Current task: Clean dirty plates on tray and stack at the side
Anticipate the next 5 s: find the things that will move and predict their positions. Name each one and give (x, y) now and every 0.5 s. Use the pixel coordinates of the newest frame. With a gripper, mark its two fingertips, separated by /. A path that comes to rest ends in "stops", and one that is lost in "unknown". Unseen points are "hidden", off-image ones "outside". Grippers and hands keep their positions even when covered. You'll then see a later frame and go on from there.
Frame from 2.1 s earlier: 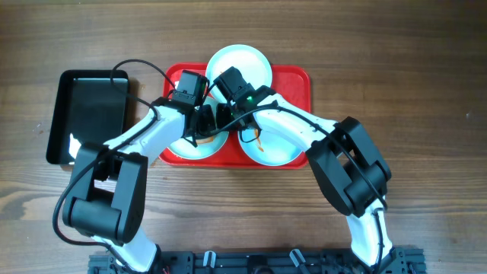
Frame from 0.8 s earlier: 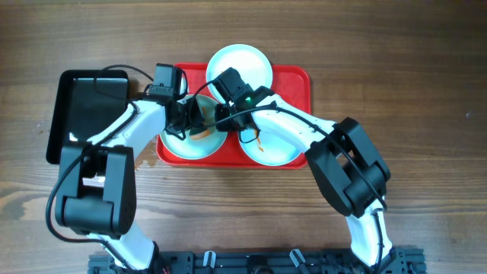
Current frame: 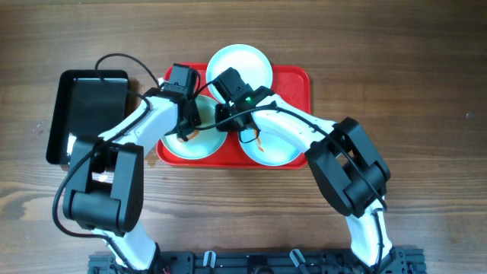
orange and green sponge: (189, 132) (186, 140) (190, 145) (192, 135) (186, 128) (175, 132) (164, 135) (142, 129) (132, 129) (135, 136) (136, 136)
pale green plate: (194, 127) (194, 129) (195, 129) (195, 129) (194, 129) (193, 129) (192, 129) (192, 130) (194, 111) (205, 95) (205, 96)
robot's left gripper: (180, 122)/(180, 122) (181, 129)/(181, 129) (200, 131)/(201, 131) (166, 134)/(166, 134) (201, 118)/(201, 118) (191, 124)/(191, 124) (160, 137)/(160, 137) (134, 107)/(134, 107) (118, 118)/(119, 118) (122, 127)/(122, 127) (123, 127)/(123, 127)
robot's right gripper: (226, 123)/(226, 123) (226, 124)/(226, 124) (226, 124)/(226, 124) (226, 124)/(226, 124) (226, 124)/(226, 124) (226, 124)/(227, 124) (223, 127)/(223, 127) (224, 125)/(225, 125) (224, 102)/(225, 102) (239, 83)/(240, 83) (216, 77)/(216, 77)

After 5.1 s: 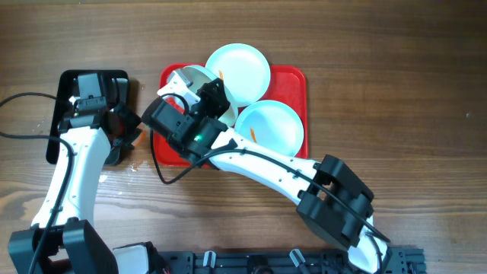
orange and green sponge: (136, 136) (136, 137) (146, 135) (172, 132) (184, 130) (189, 128) (202, 126) (202, 126) (184, 132) (181, 131) (186, 126)
pale green plate: (204, 97) (210, 89) (265, 80) (339, 95) (369, 101) stops
pale blue plate: (237, 75) (237, 75) (237, 75) (237, 75) (237, 75) (237, 75) (237, 75) (234, 72) (203, 115) (192, 127) (194, 119)
robot's left gripper: (123, 127)/(123, 127) (123, 127)/(123, 127) (133, 125)/(134, 125) (177, 116)/(177, 116) (179, 112)/(179, 112) (185, 116)/(185, 116) (199, 113)/(199, 113) (199, 113)/(199, 113) (174, 114)/(174, 114) (171, 125)/(171, 125) (174, 112)/(174, 112)
robot's right gripper: (219, 80)/(219, 80) (220, 92)/(220, 92) (333, 71)/(334, 72) (399, 114)/(400, 115) (292, 76)/(317, 84) (259, 68)/(291, 70) (259, 75)/(275, 78) (263, 75)/(263, 75) (236, 103)/(237, 103) (225, 123)/(225, 123) (228, 116)/(228, 116)

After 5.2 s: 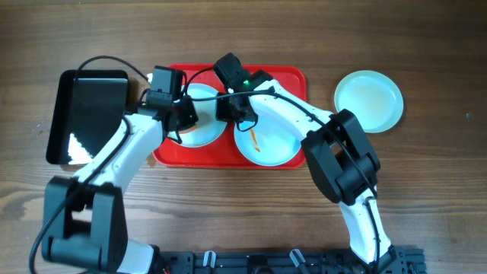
orange and green sponge: (188, 124) (195, 125) (188, 127) (190, 126) (197, 127) (184, 130) (180, 128) (193, 125) (177, 136) (169, 128) (197, 126)
robot's left gripper: (182, 112)/(182, 112) (200, 113)/(200, 113) (172, 115)/(172, 115) (190, 99)/(190, 99) (198, 116)/(198, 116) (174, 118)/(174, 118) (178, 101)/(178, 101) (193, 111)/(193, 110) (162, 127)/(162, 127) (150, 115)/(150, 115) (200, 116)/(200, 116)

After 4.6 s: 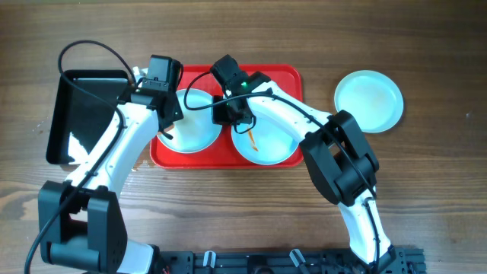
orange and green sponge: (167, 126) (204, 126) (185, 131) (167, 135) (189, 132) (198, 129) (191, 127) (183, 126) (175, 134) (167, 142) (169, 141)
robot's left gripper: (158, 112)/(158, 112) (203, 115)/(203, 115) (184, 117)/(185, 117) (155, 130)/(155, 130) (195, 114)/(195, 114) (186, 128)/(186, 128) (156, 129)/(156, 129) (185, 108)/(185, 108) (187, 116)/(187, 116) (158, 132)/(158, 132) (152, 119)/(152, 119)

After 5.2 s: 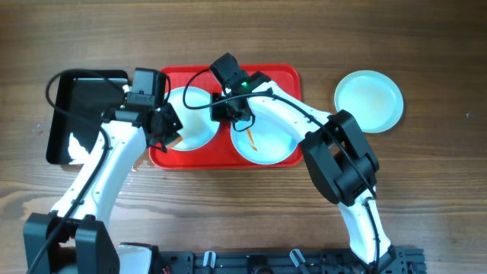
orange and green sponge: (173, 139) (186, 140) (195, 137) (195, 136) (191, 136) stops
pale blue plate: (187, 119) (202, 81) (246, 75) (256, 69) (252, 59) (247, 55) (242, 53) (285, 60) (358, 73) (372, 84) (372, 94)
robot's left gripper: (164, 127)/(164, 127) (178, 127)/(178, 127) (189, 122)/(189, 122) (189, 121)/(189, 121) (182, 123)/(182, 123) stops
robot's right gripper: (218, 116)/(218, 116) (235, 77)/(236, 77) (280, 64)/(280, 64) (272, 53)/(273, 53) (268, 47)/(268, 47) (262, 55)/(263, 55) (301, 34)/(301, 34) (319, 36)/(320, 36) (412, 76)/(413, 76) (409, 105)/(409, 105) (404, 100)/(412, 105)

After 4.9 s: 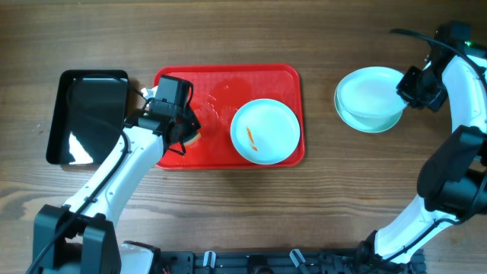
orange and green sponge: (191, 137) (191, 137) (191, 137) (191, 137) (191, 137) (191, 137) (191, 137) (192, 136) (193, 133) (198, 125) (210, 123)
pale blue plate: (265, 132) (265, 132) (265, 132) (265, 132) (266, 132) (262, 132) (253, 131) (243, 127) (211, 121) (215, 125) (218, 124)
robot's left gripper: (182, 124)/(182, 124) (183, 123)/(183, 123) (183, 123)/(183, 123) (183, 123)/(183, 123) (183, 122)/(183, 122) (183, 122)/(183, 122) (183, 122)/(183, 122) (183, 122)/(183, 122) (185, 119)/(185, 119) (195, 119)/(195, 119) (206, 119)/(206, 119)
robot's right gripper: (408, 102)/(409, 103) (358, 91)/(372, 99) (295, 115)/(303, 115) (293, 122)/(304, 121) (299, 129)/(302, 128) (290, 129)/(295, 129) (275, 127)/(284, 129) (276, 131)/(276, 131) (240, 130)/(241, 130) (246, 132)/(246, 133) (253, 125)/(253, 125)

